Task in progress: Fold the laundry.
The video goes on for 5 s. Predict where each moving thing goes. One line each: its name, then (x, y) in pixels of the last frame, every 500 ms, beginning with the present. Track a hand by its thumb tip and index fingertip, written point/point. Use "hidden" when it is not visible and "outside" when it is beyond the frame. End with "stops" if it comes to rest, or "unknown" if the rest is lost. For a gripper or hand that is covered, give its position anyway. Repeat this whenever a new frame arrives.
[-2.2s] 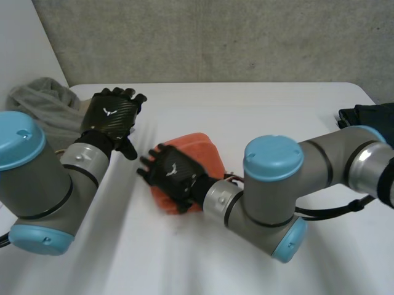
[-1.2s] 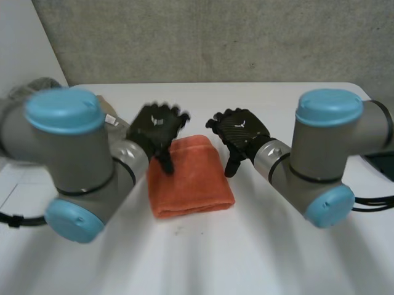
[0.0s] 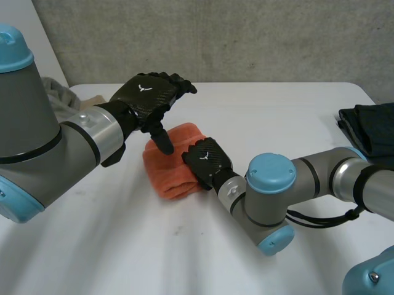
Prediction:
orange towel: (179, 161) (274, 121) (373, 43) (385, 98) (383, 120) stops
gray towel: (60, 117) (60, 117) (60, 117) (60, 117) (60, 117) (77, 118) (106, 119) (134, 120) (212, 165) (244, 171) (246, 152)
left robot hand: (169, 151)/(195, 92) (168, 151)/(193, 90) (174, 152)/(198, 90) (176, 157)/(201, 96) (176, 155)/(201, 93) (169, 146)/(190, 92) (158, 136)/(174, 97) (148, 126)/(158, 102) (141, 155)/(160, 114) (144, 171)/(163, 124) (153, 179)/(167, 132)
right robot hand: (202, 186)/(184, 157) (273, 152)/(259, 125) outside outside outside outside outside (281, 164)/(264, 109) (292, 194)/(267, 140) (293, 178)/(270, 131) (287, 132)/(273, 97)

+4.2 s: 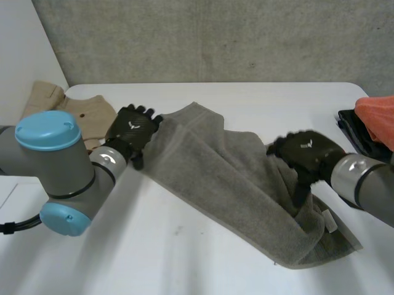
gray towel: (243, 183) (245, 164) (247, 144) (249, 125) (249, 129) (254, 124) (252, 135) (247, 150) (246, 158) (245, 162) (241, 165)
left robot hand: (139, 167)/(161, 119) (148, 174)/(165, 127) (157, 182)/(168, 135) (166, 189)/(172, 144) (167, 188)/(175, 147) (187, 189)/(186, 154) (174, 188)/(180, 148) (160, 191)/(176, 148) (167, 191)/(183, 158) (163, 171)/(174, 145) (146, 156)/(155, 132)
right robot hand: (297, 205)/(268, 152) (291, 159)/(271, 118) (285, 113)/(274, 83) (279, 68)/(276, 49) (284, 72)/(281, 51) (287, 65)/(284, 43) (287, 79)/(284, 59) (285, 101)/(283, 83) (284, 116)/(281, 99) (292, 124)/(288, 106) (303, 140)/(295, 117)

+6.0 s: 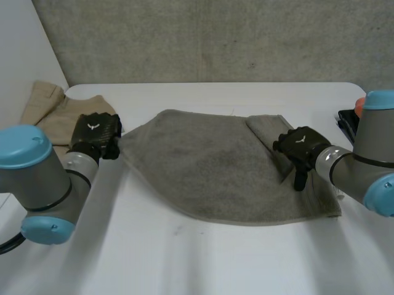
gray towel: (229, 167) (227, 167) (225, 166) (224, 169) (229, 185) (222, 95) (209, 92) (217, 199) (212, 183) (212, 183) (225, 184)
left robot hand: (115, 154)/(119, 135) (113, 155)/(117, 135) (113, 156)/(116, 137) (94, 179)/(102, 159) (96, 175)/(105, 155) outside (105, 155)/(109, 135) (67, 235)/(83, 208) (92, 170)/(96, 152) (100, 175)/(102, 127) (102, 180)/(105, 129)
right robot hand: (299, 189)/(275, 146) (337, 217)/(313, 174) (329, 210)/(316, 185) (354, 198)/(339, 179) (357, 189)/(340, 170) outside (307, 149)/(299, 134) (376, 219)/(356, 200) (332, 158)/(314, 136) (326, 157)/(313, 111) (353, 183)/(348, 158)

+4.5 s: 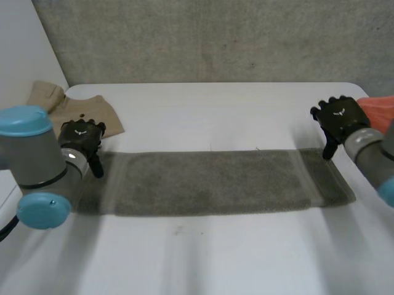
gray towel: (212, 183) (225, 184) (225, 183) (205, 190) (198, 191) (193, 192) (195, 193) (186, 196) (177, 199) (174, 200) (173, 201)
left robot hand: (100, 175)/(102, 127) (102, 180)/(105, 129) (97, 175)/(100, 121) (101, 175)/(105, 118) (117, 178)/(125, 118) (131, 183)/(142, 121) (134, 189)/(145, 128) (136, 188)/(147, 127) (157, 193)/(168, 131) (161, 180)/(179, 116) (161, 163)/(188, 96)
right robot hand: (326, 157)/(313, 111) (353, 183)/(348, 158) (256, 177)/(237, 153) (178, 204)/(146, 176) (203, 203)/(174, 163) (238, 209)/(214, 162) (263, 204)/(250, 180) (233, 169)/(218, 139) (213, 184)/(195, 132) (208, 199)/(187, 141) (207, 213)/(182, 155)

